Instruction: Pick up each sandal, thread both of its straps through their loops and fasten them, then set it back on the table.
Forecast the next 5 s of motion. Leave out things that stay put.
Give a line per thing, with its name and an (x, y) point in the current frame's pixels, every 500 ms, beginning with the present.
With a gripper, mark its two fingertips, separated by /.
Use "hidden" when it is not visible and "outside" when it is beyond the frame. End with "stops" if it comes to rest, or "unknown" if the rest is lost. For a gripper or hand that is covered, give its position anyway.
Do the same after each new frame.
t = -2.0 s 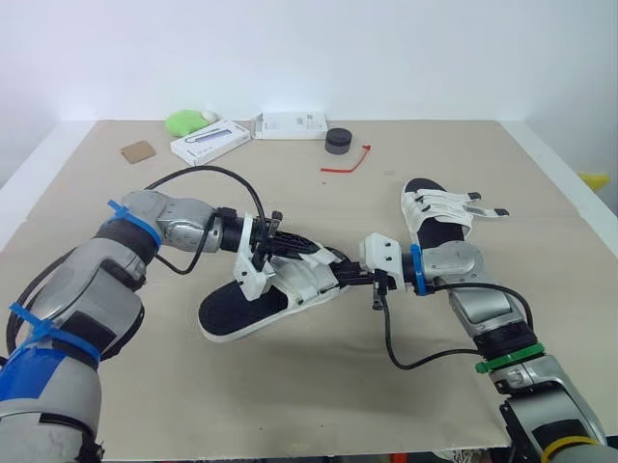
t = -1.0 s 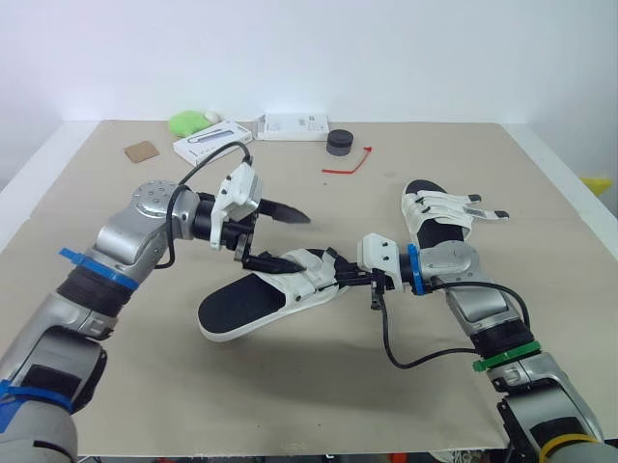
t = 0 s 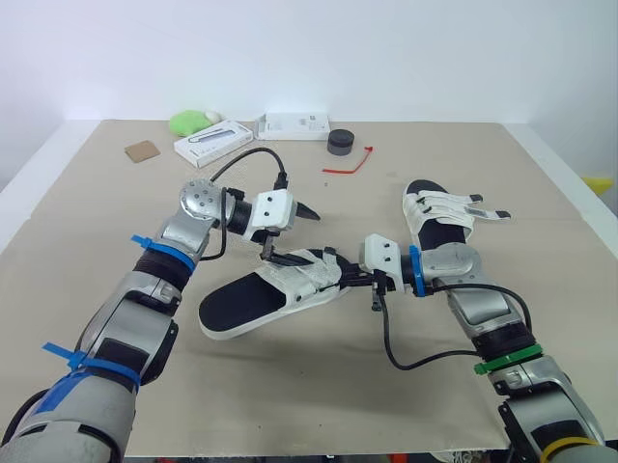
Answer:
left gripper: (321, 219)/(314, 263) (341, 225)/(330, 267) (345, 236)/(330, 270) (349, 240)/(337, 264) (353, 243)/(346, 255) (355, 252)/(351, 254) (344, 277)/(341, 282) (324, 271)/(322, 294) (303, 266)/(304, 305) (284, 262)/(286, 314) (272, 252)/(271, 302)

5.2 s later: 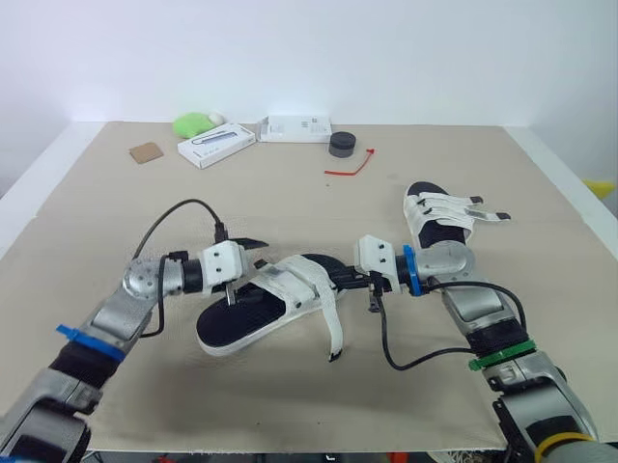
white and black strap sandal: (272, 302) (278, 285) (276, 285) (276, 285) (276, 285) (277, 285) (279, 282) stops
left gripper: (268, 244)/(264, 294) (277, 231)/(270, 278) (256, 225)/(262, 267) (298, 336)/(306, 383) (315, 329)/(324, 366) (334, 341)/(336, 344) (318, 319)/(319, 322) (309, 283)/(312, 286) (315, 260)/(317, 263) (319, 272)/(321, 275) (320, 274)/(322, 277)
right gripper: (321, 273)/(322, 282) (325, 286)/(326, 293) stops

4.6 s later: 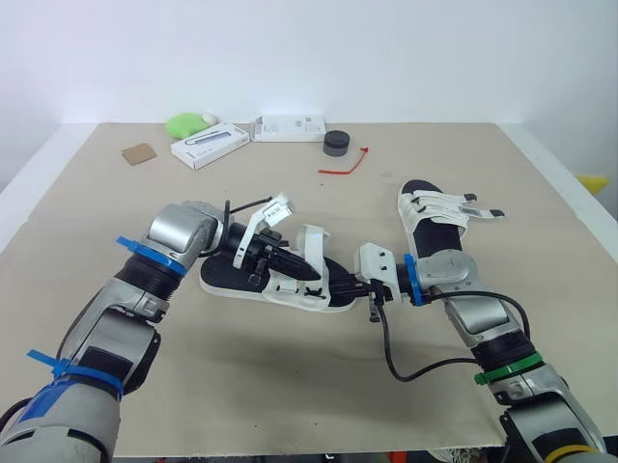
left gripper: (320, 275)/(321, 278) (321, 274)/(323, 277) (322, 282)/(323, 284) (324, 282)/(325, 285) (331, 269)/(332, 272) (338, 261)/(339, 265) (336, 272)/(336, 276) (337, 272)/(337, 276) (332, 278)/(332, 282) (327, 290)/(326, 294) (321, 291)/(321, 294)

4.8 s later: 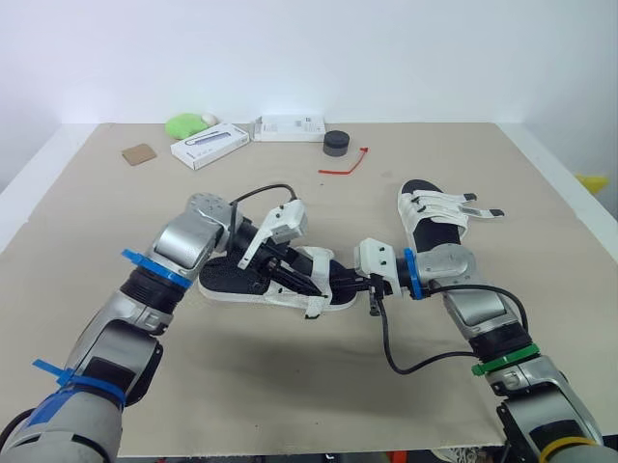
left gripper: (321, 292)/(321, 295) (321, 288)/(321, 291) (318, 287)/(317, 291) (300, 283)/(296, 300) (277, 286)/(267, 314) (295, 315)/(298, 344) (307, 307)/(314, 332) (305, 330)/(308, 346) (304, 352)/(302, 360) (296, 346)/(292, 367) (294, 334)/(286, 367)

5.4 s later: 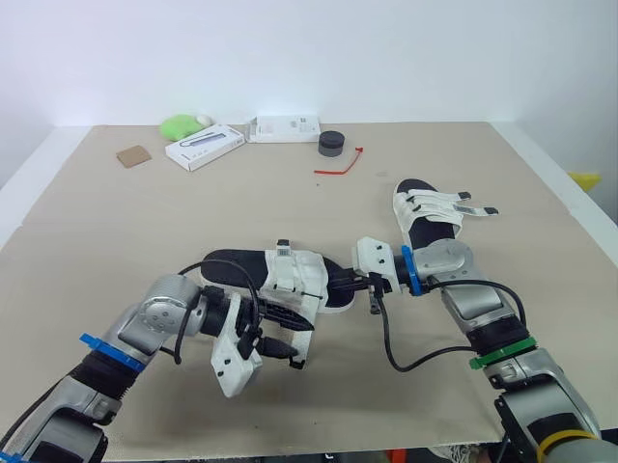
left gripper: (315, 329)/(298, 353) (306, 317)/(291, 340) (311, 319)/(300, 335) (317, 321)/(310, 329) (320, 295)/(316, 299) (323, 251)/(321, 252) (313, 250)/(310, 251) (319, 249)/(314, 247) (325, 248)/(318, 243) (331, 247)/(322, 239) (325, 247)/(318, 241)

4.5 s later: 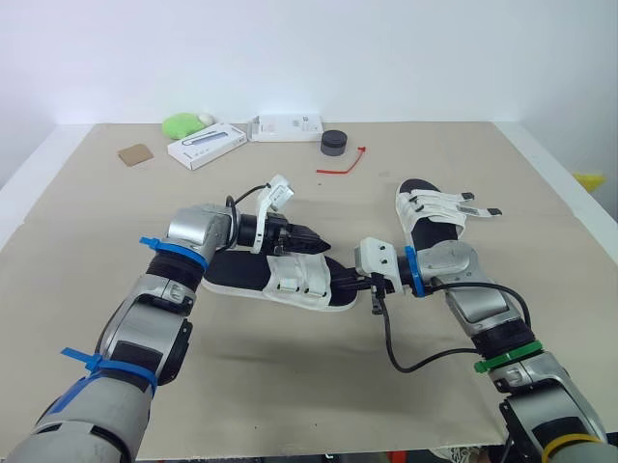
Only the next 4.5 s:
white and black strap sandal: (280, 277) (280, 276) (280, 276) (279, 274) (279, 272) (280, 272) (284, 273) (288, 273) (277, 260) (230, 218)
left gripper: (331, 247)/(322, 239) (325, 247)/(318, 241) (318, 247)/(314, 242) (319, 248)/(313, 237) (290, 245)/(282, 217) (263, 253)/(259, 209) (274, 277)/(280, 232) (296, 273)/(305, 240) (292, 243)/(295, 234) (245, 190)/(242, 181)
right gripper: (323, 278)/(323, 286) (322, 277)/(323, 285) (322, 277)/(323, 285) (322, 277)/(323, 285) (323, 278)/(323, 286) (333, 277)/(332, 291) (355, 276)/(352, 306) (352, 251)/(351, 299) (353, 249)/(350, 296) (350, 240)/(344, 285)

